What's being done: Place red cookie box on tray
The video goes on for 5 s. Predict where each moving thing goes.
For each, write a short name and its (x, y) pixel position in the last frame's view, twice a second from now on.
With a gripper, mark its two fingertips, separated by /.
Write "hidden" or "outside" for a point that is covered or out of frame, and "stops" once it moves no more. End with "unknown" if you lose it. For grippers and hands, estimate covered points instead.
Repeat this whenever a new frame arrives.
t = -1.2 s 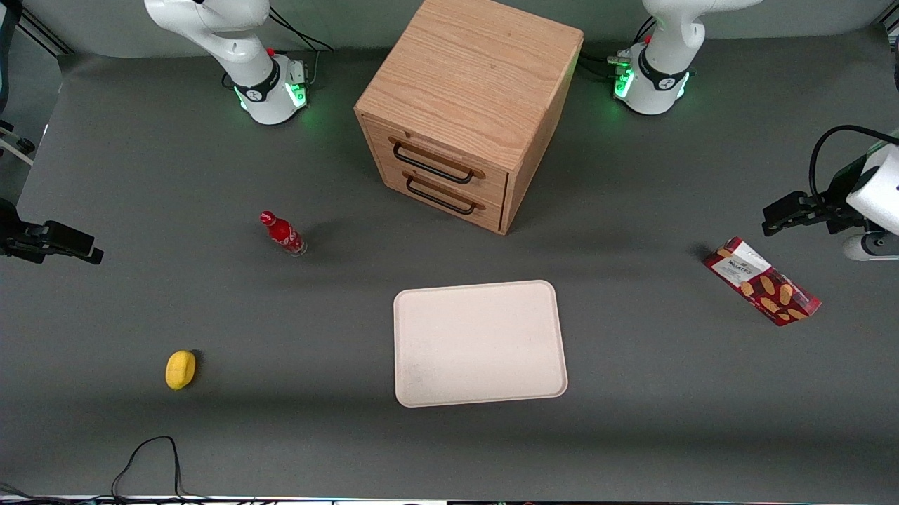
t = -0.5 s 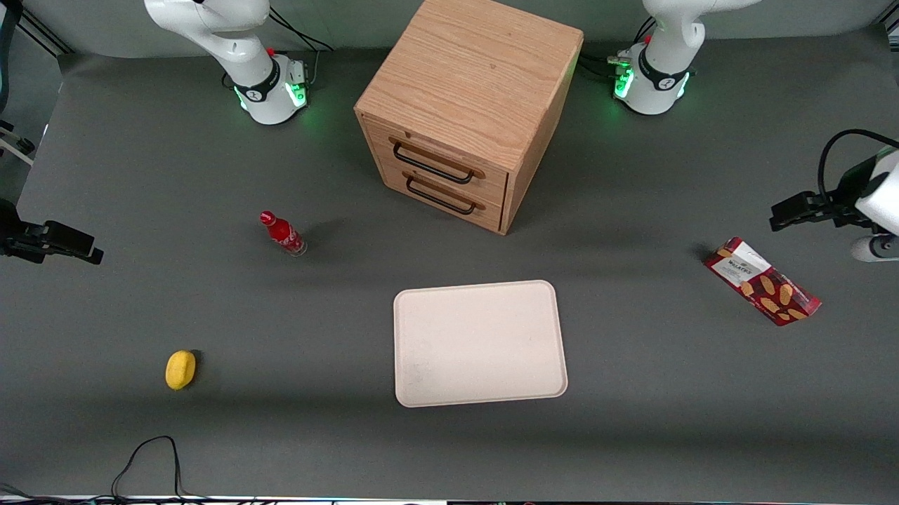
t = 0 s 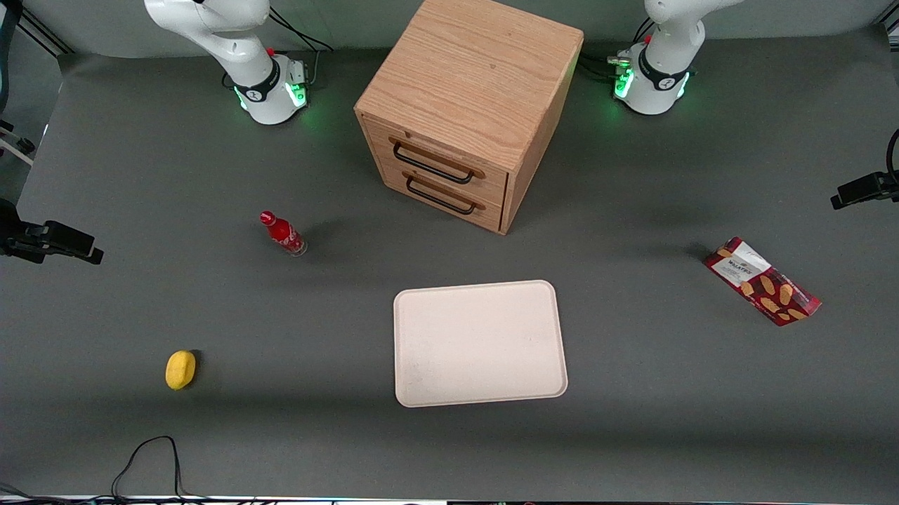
red cookie box: (763, 282) (763, 282) (763, 282) (763, 282) (763, 282) (763, 282) (764, 281) (792, 278) (856, 255) (849, 254) (759, 286)
gripper: (835, 204)/(890, 197) (843, 208)/(886, 183) (823, 239)/(858, 213) (777, 272)/(807, 250) (763, 282)/(790, 261) (760, 284)/(784, 261) (765, 276)/(770, 271) (784, 276)/(785, 275) (890, 246)/(891, 245) outside (758, 282)/(759, 281)

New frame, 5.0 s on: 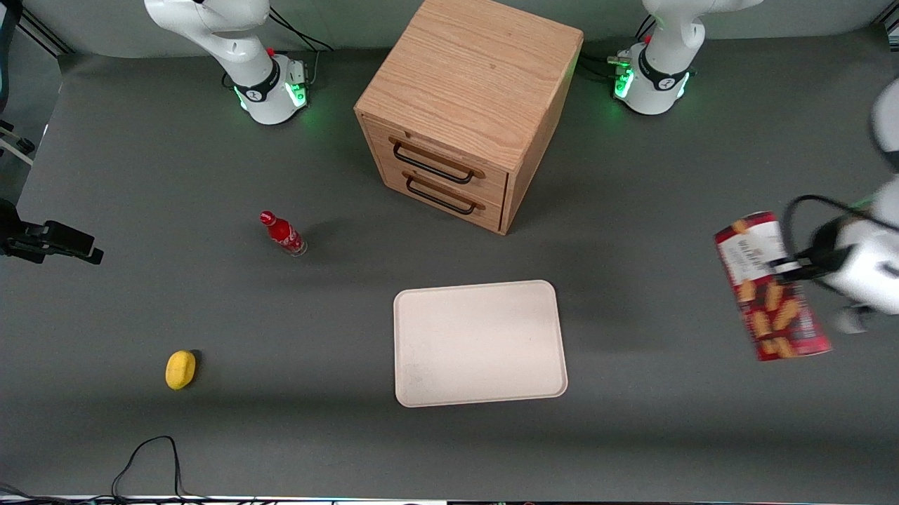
red cookie box: (771, 286) (627, 281) (578, 294) (551, 325) (545, 334) (544, 338) stops
gripper: (774, 279)/(776, 278) (626, 274)/(628, 274) (577, 271)/(578, 271) (551, 323)/(552, 323) (543, 337)/(544, 337) (544, 343)/(559, 342) (552, 324)/(599, 321) (607, 253)/(667, 249) (731, 220)/(795, 224) (767, 227)/(829, 229) (765, 239)/(825, 241)

